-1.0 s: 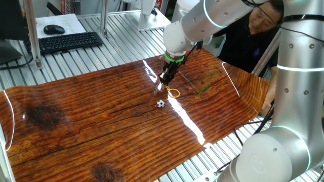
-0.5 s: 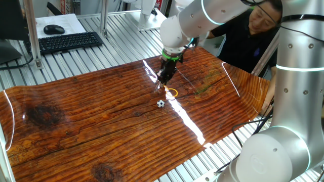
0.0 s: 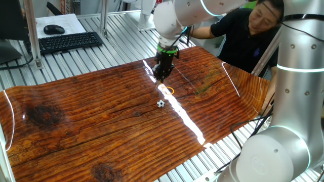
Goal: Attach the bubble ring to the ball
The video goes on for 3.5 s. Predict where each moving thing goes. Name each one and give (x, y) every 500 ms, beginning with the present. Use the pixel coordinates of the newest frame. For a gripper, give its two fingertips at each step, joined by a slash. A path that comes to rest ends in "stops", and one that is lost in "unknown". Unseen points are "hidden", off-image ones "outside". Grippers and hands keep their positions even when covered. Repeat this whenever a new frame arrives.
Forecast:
orange bubble ring: (167, 89) (165, 94) (164, 97) (162, 100) (160, 101) stops
gripper: (158, 83)/(160, 83) (157, 90)/(159, 89) (156, 92)/(158, 91) (154, 93)/(156, 92) (152, 94)/(154, 93) (151, 96)/(154, 95) (151, 94)/(154, 93) (151, 92)/(151, 92)

